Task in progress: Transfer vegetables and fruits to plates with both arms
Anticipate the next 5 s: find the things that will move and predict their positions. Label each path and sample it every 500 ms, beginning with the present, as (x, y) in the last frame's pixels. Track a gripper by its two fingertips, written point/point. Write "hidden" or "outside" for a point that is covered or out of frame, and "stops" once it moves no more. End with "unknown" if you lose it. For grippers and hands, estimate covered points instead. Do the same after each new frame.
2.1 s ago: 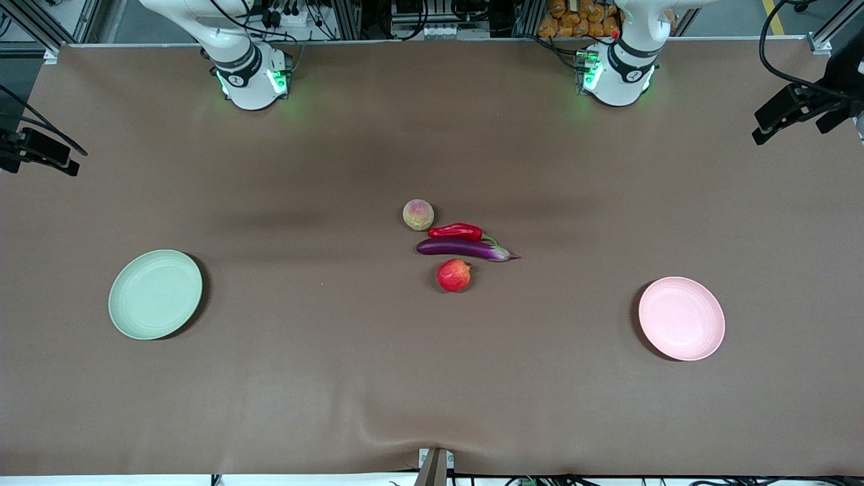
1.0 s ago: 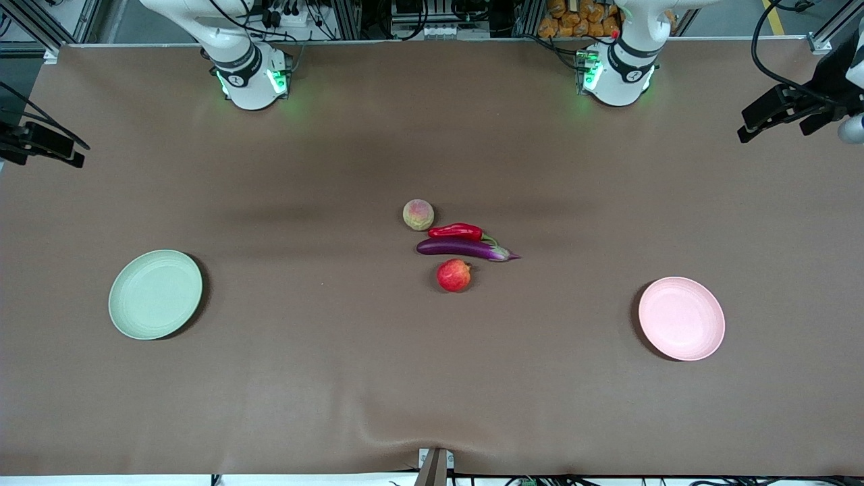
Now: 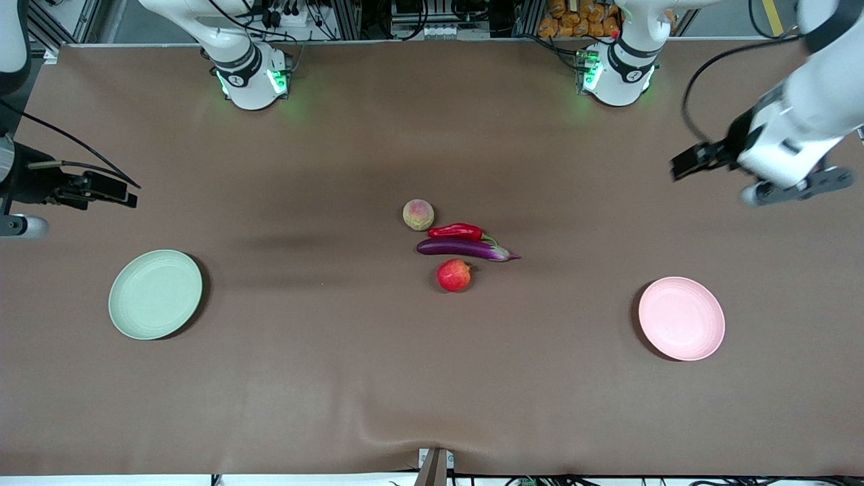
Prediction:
purple eggplant: (466, 248) (466, 248) (466, 248) (465, 249) (464, 250) (463, 252) (480, 250) (525, 246) (625, 257) (672, 271) (679, 286)
robot's left gripper: (676, 176)/(726, 166) (577, 226)/(612, 202) (505, 248)/(524, 217) (487, 257)/(499, 226) (485, 265)/(494, 235) (484, 267)/(490, 244) (487, 271)/(490, 259) (548, 266)/(554, 254) (649, 288)/(659, 278) (686, 302)/(698, 296) (691, 324)/(702, 320)
robot's right gripper: (89, 205)/(134, 203) (116, 228)/(159, 226) (146, 225)/(188, 225) (154, 226)/(197, 226) (155, 227)/(198, 226) (162, 226)/(205, 225) (179, 221)/(224, 219) (325, 207)/(368, 209) (389, 232)/(426, 241) (404, 262)/(439, 276) (422, 262)/(454, 278)

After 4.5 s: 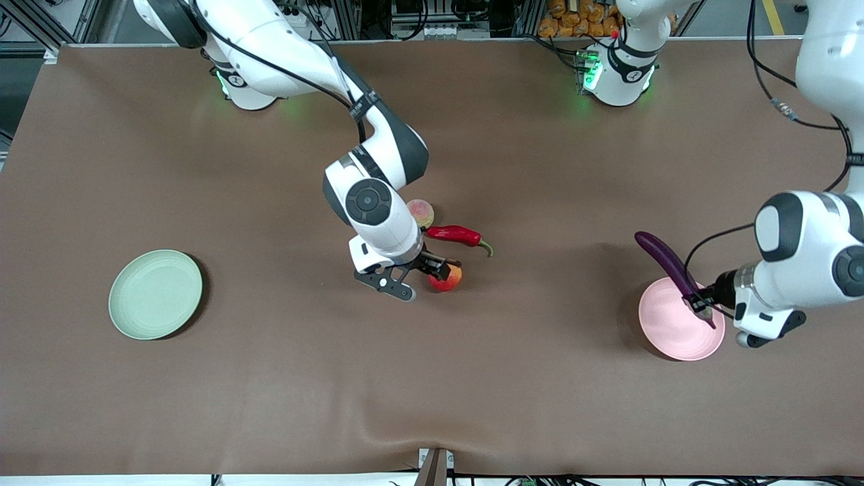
purple eggplant: (672, 271) (679, 286) (686, 301) stops
red chili pepper: (458, 235) (458, 235) (458, 235) (458, 235) (458, 235) (458, 235) (458, 235) (458, 235) (458, 235) (458, 235) (472, 252)
red pomegranate: (445, 275) (445, 275) (445, 275) (443, 280) (429, 285) (336, 288) (237, 278) (163, 277) (135, 279) (128, 281) hidden
robot's left gripper: (687, 302)/(698, 296) (691, 324)/(702, 320) (695, 333)/(716, 323) (688, 328)/(727, 317) (689, 298)/(734, 288) (684, 256)/(733, 244) (602, 241)/(639, 216) (494, 233)/(516, 202) (473, 248)/(484, 216) (464, 250)/(474, 225) (474, 258)/(479, 248)
robot's right gripper: (404, 262)/(439, 276) (423, 262)/(454, 278) (430, 259)/(461, 275) (434, 266)/(463, 282) (426, 280)/(453, 295) (324, 283)/(356, 300) (221, 264)/(255, 274) (141, 281)/(175, 282) (119, 284)/(150, 275) (116, 286)/(149, 272) (214, 270)/(249, 265)

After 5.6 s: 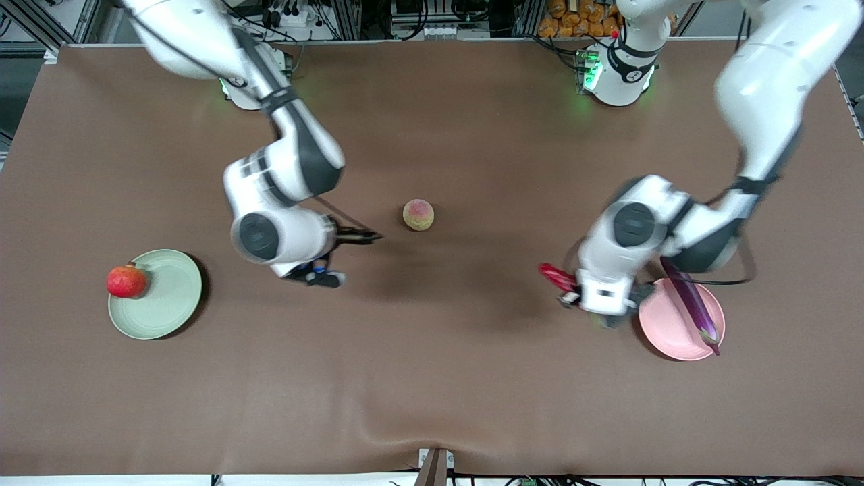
red chili pepper: (567, 283) (626, 296) (685, 308) (678, 314) stops
pink-green peach: (419, 215) (419, 215) (419, 215) (416, 220) (324, 238) (219, 259) (200, 275) (181, 291) (173, 298) stops
robot's left gripper: (571, 302)/(582, 293) (667, 320)/(680, 314) (689, 325)/(703, 319) (676, 337)/(710, 322) (689, 319)/(732, 304) (720, 261)/(773, 245) (739, 223)/(797, 212) (768, 176)/(827, 166) (746, 127)/(800, 118) (746, 105)/(804, 97) (739, 107)/(798, 100)
robot's right gripper: (327, 230)/(364, 235) (389, 206)/(423, 218) (399, 208)/(431, 220) (406, 210)/(432, 220) (345, 221)/(374, 232) (192, 259)/(222, 260) (155, 295)/(185, 288) (133, 301)/(170, 292) (103, 266)/(146, 260) (83, 209)/(129, 208) (28, 147)/(82, 147)

